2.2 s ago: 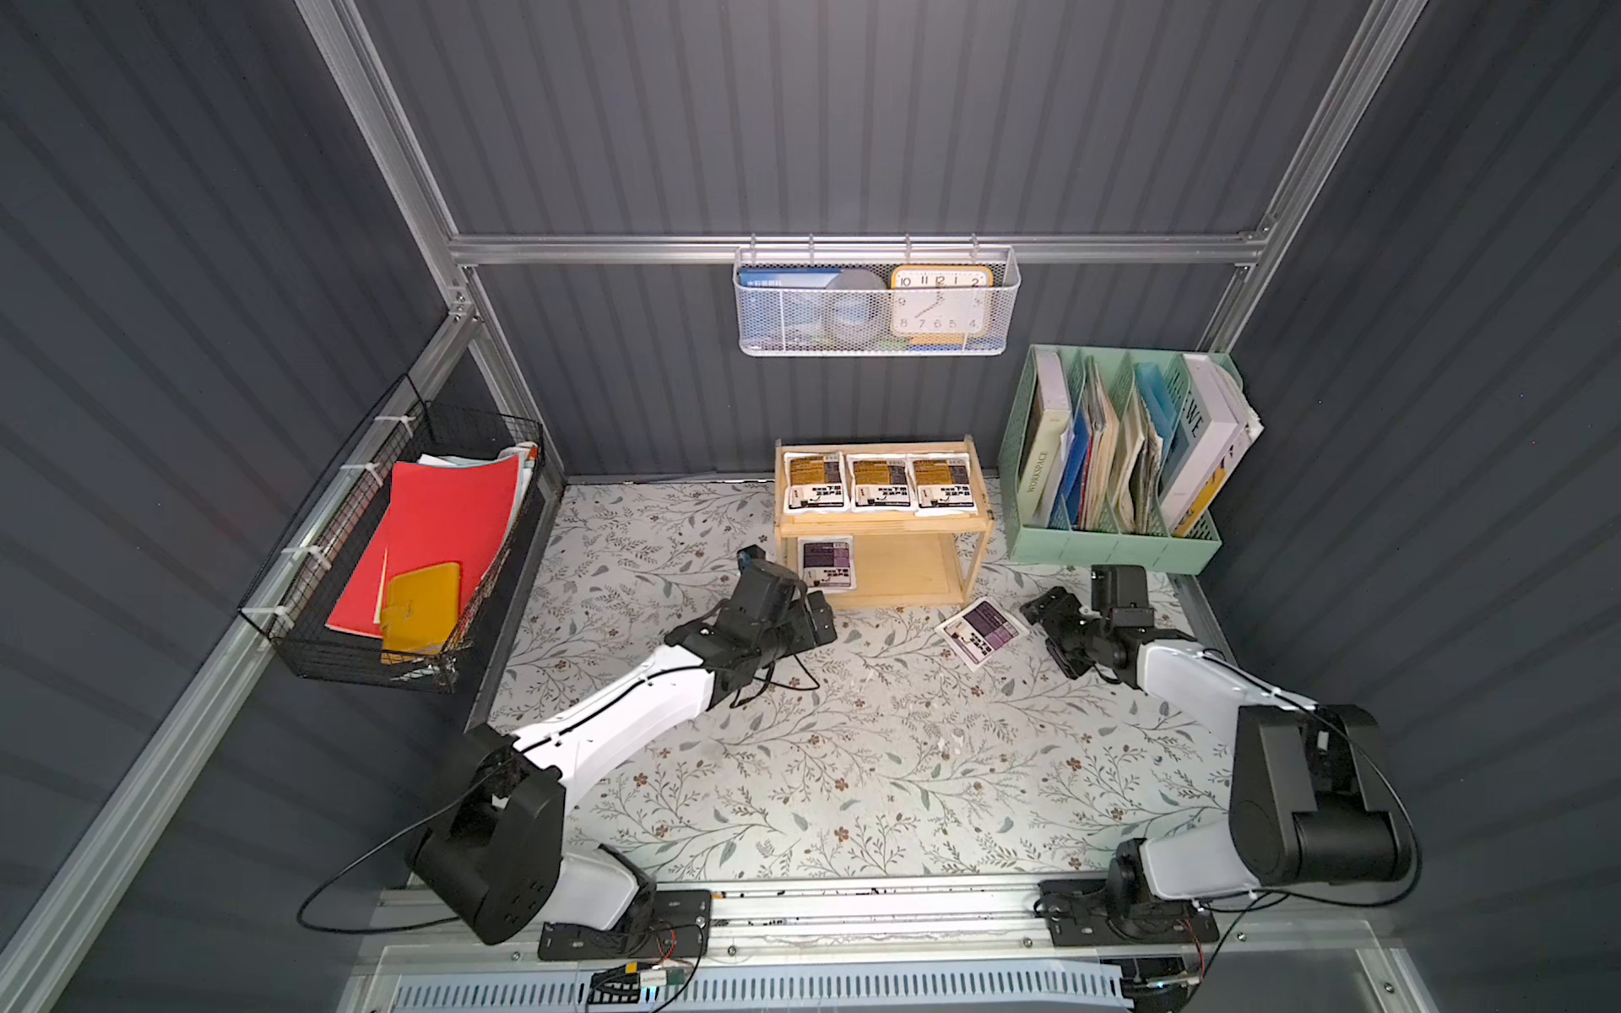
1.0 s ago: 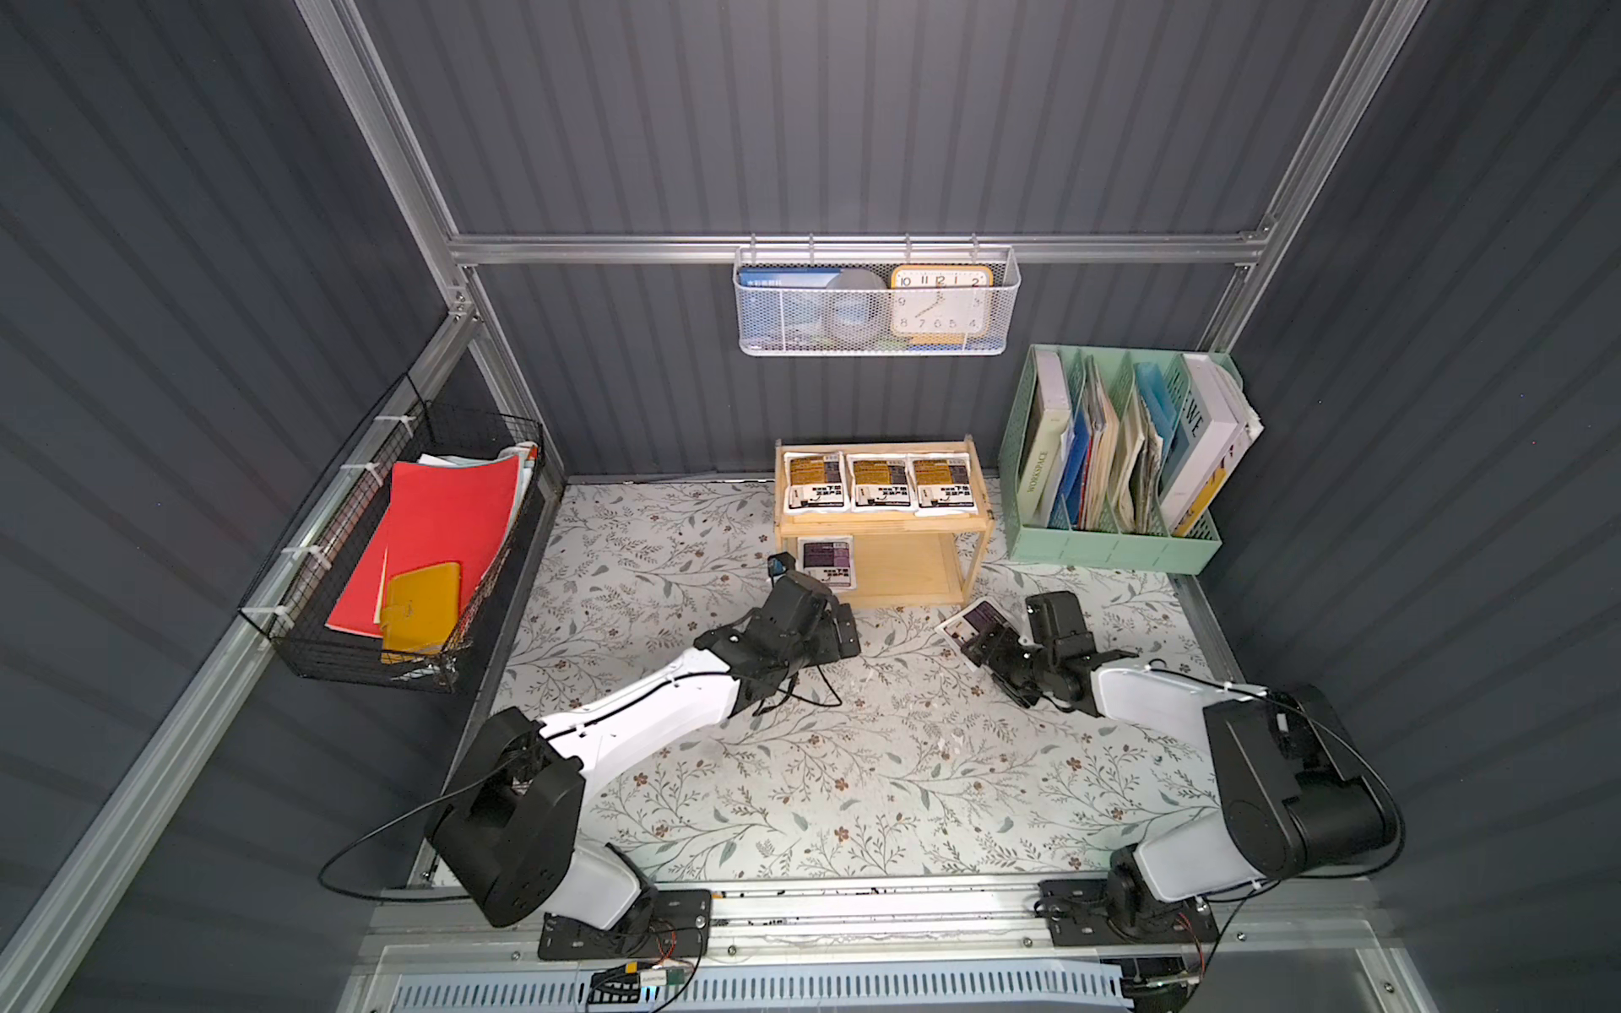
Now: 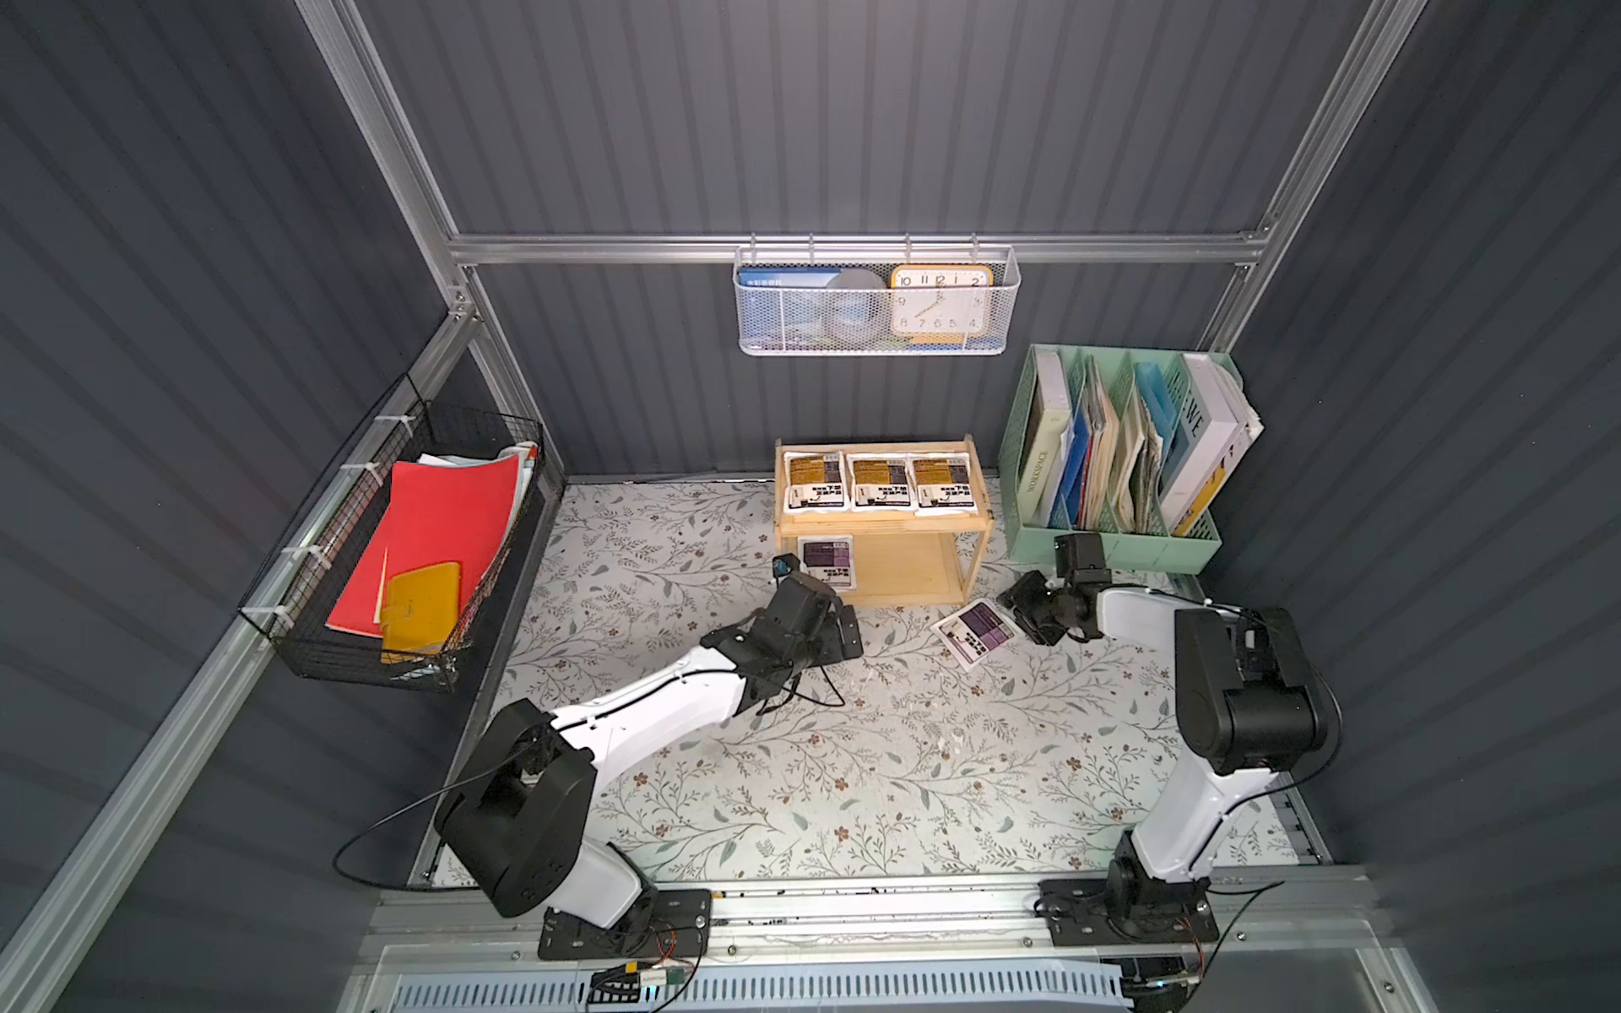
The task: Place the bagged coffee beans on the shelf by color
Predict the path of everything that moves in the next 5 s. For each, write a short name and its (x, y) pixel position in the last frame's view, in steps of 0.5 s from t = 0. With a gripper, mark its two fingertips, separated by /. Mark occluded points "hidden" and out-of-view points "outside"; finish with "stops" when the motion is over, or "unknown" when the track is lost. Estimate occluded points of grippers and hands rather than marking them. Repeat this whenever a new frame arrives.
purple coffee bag: (975, 631) (942, 646) (874, 676) (846, 684) (842, 683) (827, 680) (821, 684) (821, 684) (824, 688) stops
robot's left gripper: (797, 634)/(855, 623) (798, 636)/(856, 626) (798, 636)/(857, 626) (782, 647)/(839, 629) (760, 664)/(813, 639) (741, 664)/(791, 636) (740, 650)/(792, 627) (754, 652)/(808, 640) (806, 644)/(859, 642) (849, 660)/(901, 665) (835, 619)/(892, 618)
robot's right gripper: (997, 598)/(1015, 619) (967, 616)/(979, 629) (892, 668)/(905, 678) (878, 694)/(902, 709) (877, 658)/(900, 672) (815, 700)/(840, 710) (841, 723)/(867, 733) (901, 684)/(923, 702) (911, 671)/(932, 690) stops

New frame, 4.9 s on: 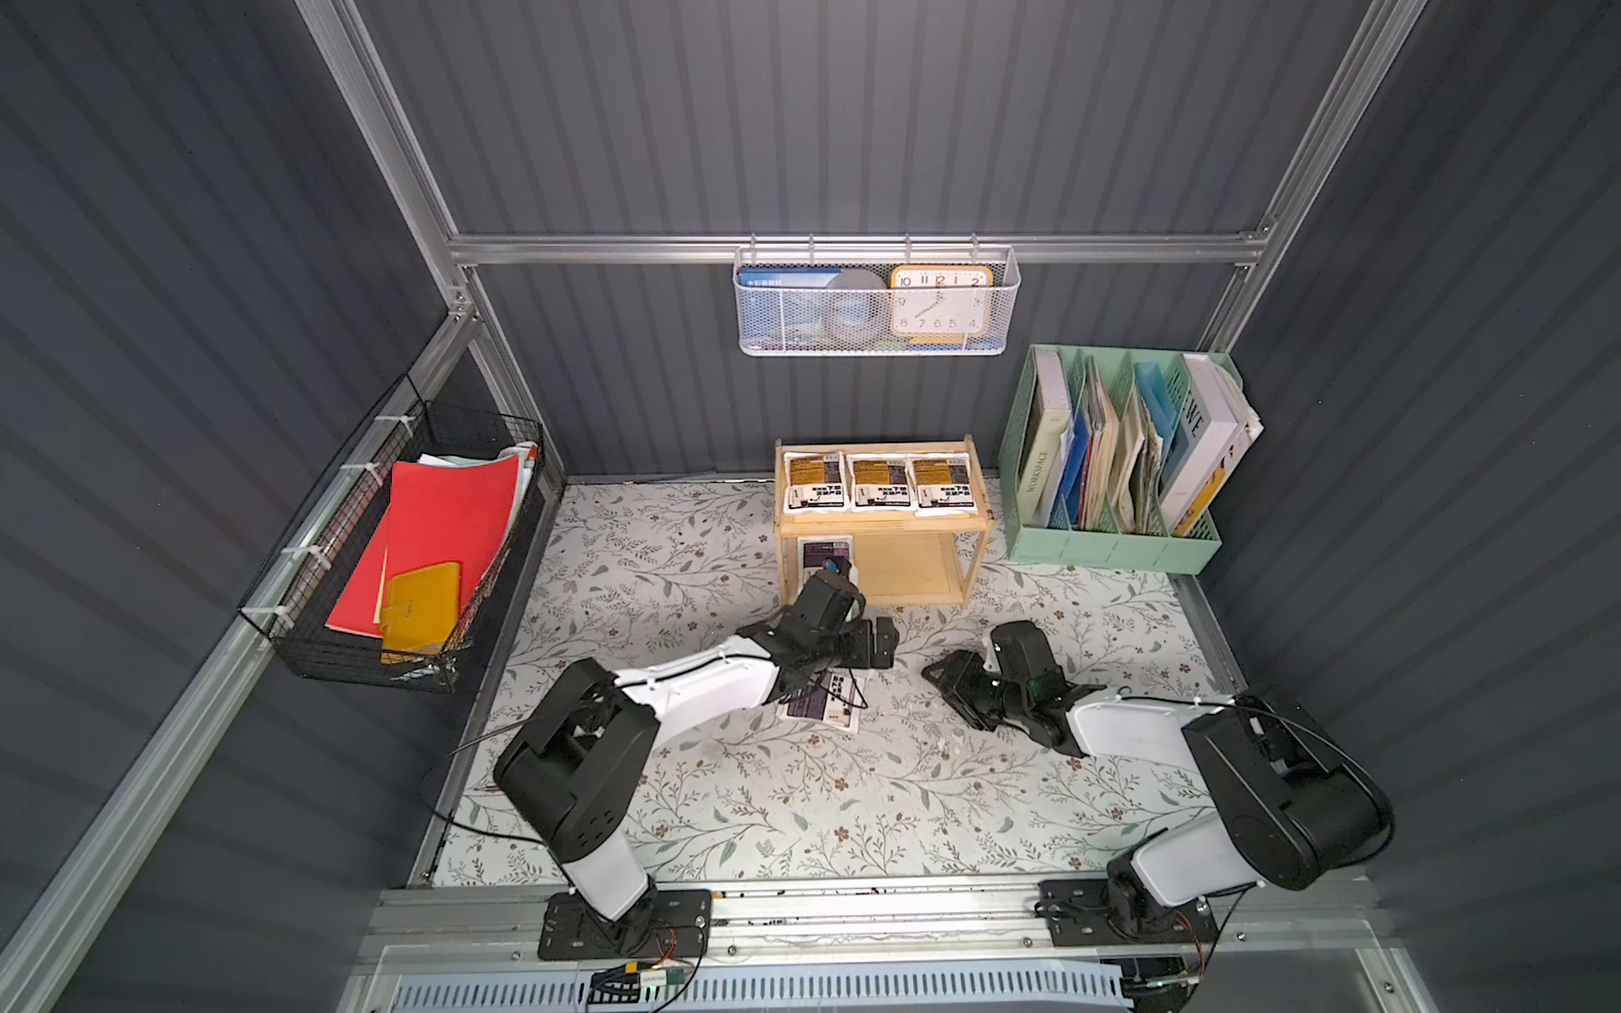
robot's left gripper: (842, 633)/(897, 636) (791, 629)/(849, 616) (761, 666)/(817, 649) (752, 672)/(809, 657) (740, 679)/(798, 665) (731, 697)/(789, 683) (731, 696)/(789, 681) (732, 696)/(790, 681) (732, 696)/(790, 681) (731, 694)/(790, 680) (734, 664)/(793, 645)
robot's right gripper: (924, 673)/(944, 693) (922, 676)/(942, 696) (904, 685)/(924, 704) (869, 694)/(889, 712) (855, 698)/(876, 716) (855, 698)/(875, 716) (840, 695)/(856, 714) (827, 687)/(841, 707) (829, 685)/(840, 703) (843, 690)/(843, 691) (862, 706)/(862, 707)

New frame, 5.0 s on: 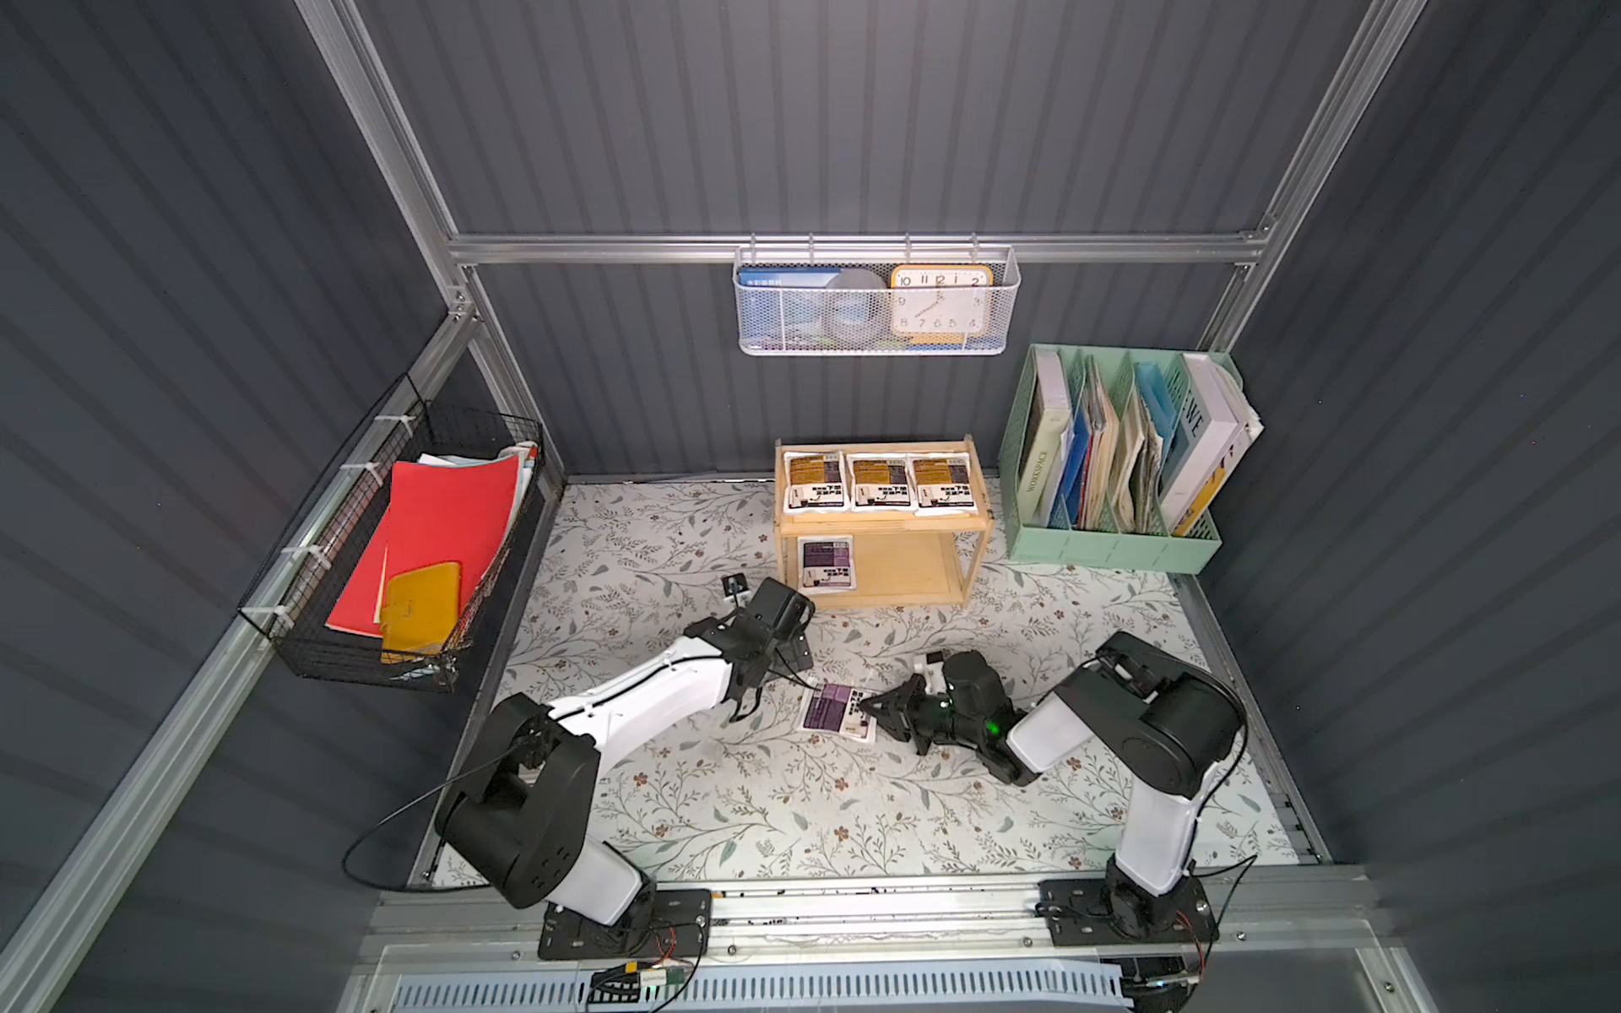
purple coffee bag: (841, 712) (861, 691) (881, 652) (900, 613) (896, 575) (892, 557) stops
robot's left gripper: (734, 664)/(793, 645) (727, 627)/(784, 598) (747, 614)/(795, 578) (763, 612)/(809, 577) (765, 624)/(812, 591) (769, 628)/(816, 597) (768, 634)/(816, 604) (767, 632)/(814, 601) (745, 621)/(794, 589) (664, 547)/(727, 514) (581, 568)/(646, 538)
robot's right gripper: (862, 706)/(862, 707) (887, 688)/(887, 689) (926, 649)/(927, 650) (930, 624)/(930, 625) (908, 577)/(908, 577) (901, 560)/(901, 560) (902, 559)/(900, 571) (904, 545)/(901, 583) (905, 570)/(915, 617) (1000, 571)/(1039, 609) (1119, 603)/(1184, 637)

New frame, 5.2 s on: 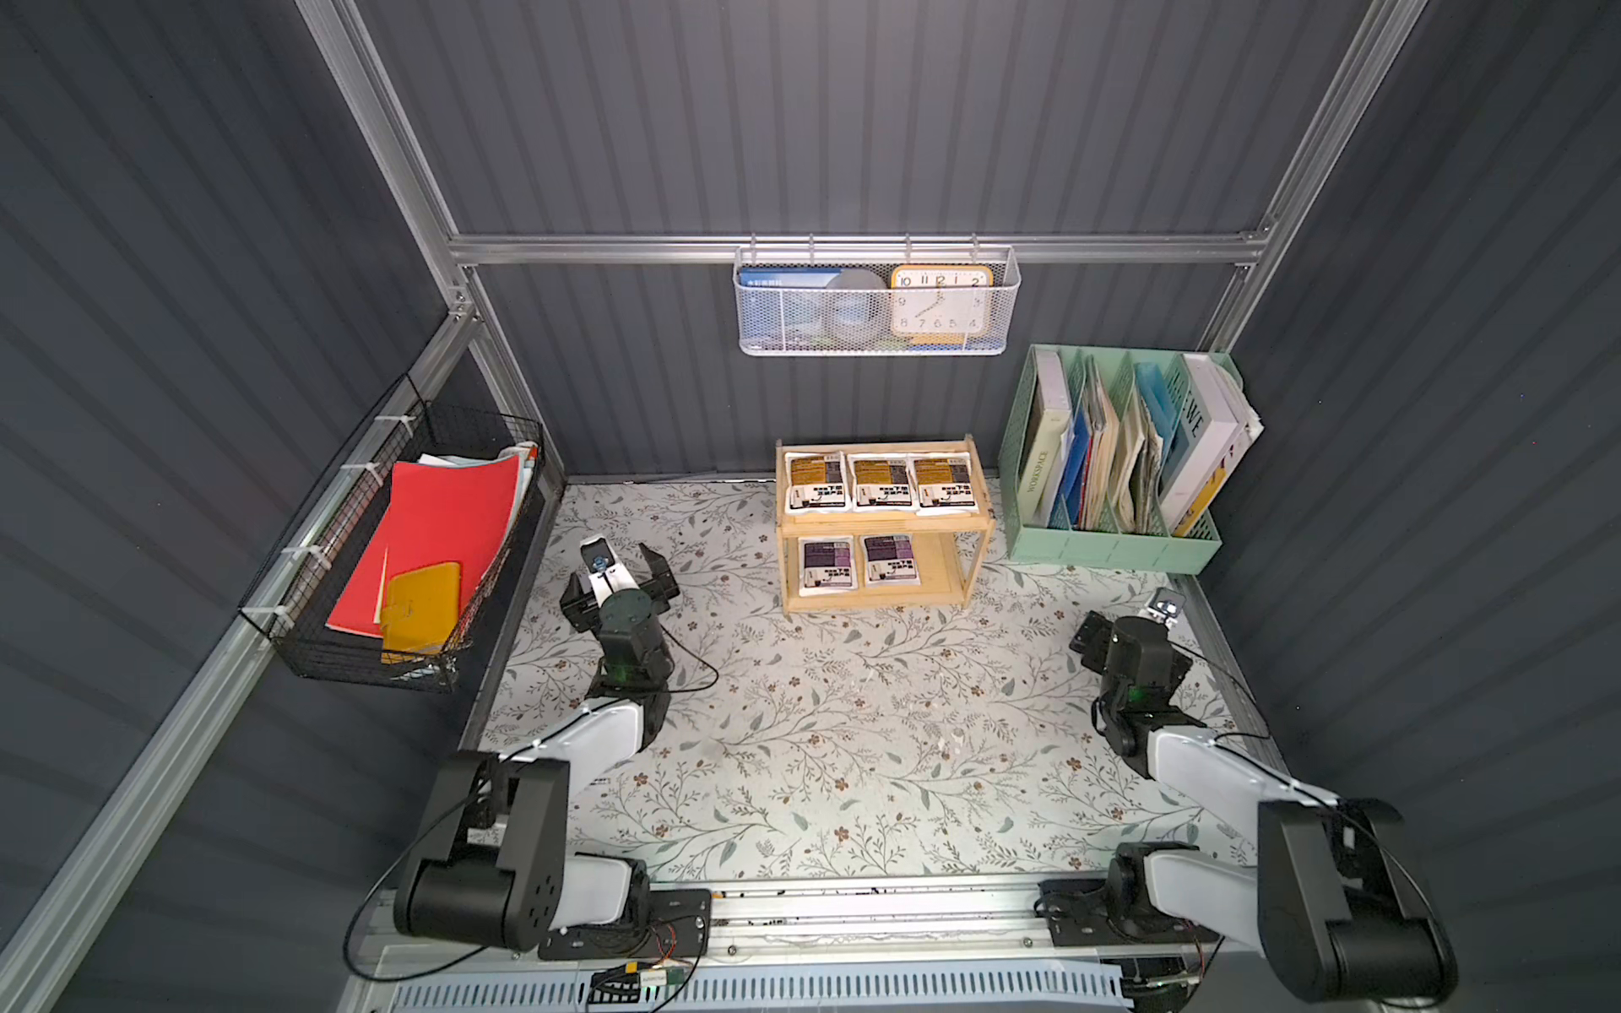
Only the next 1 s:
robot's right gripper: (1098, 615)/(1161, 642) (1055, 613)/(1115, 626) (1054, 594)/(1113, 605)

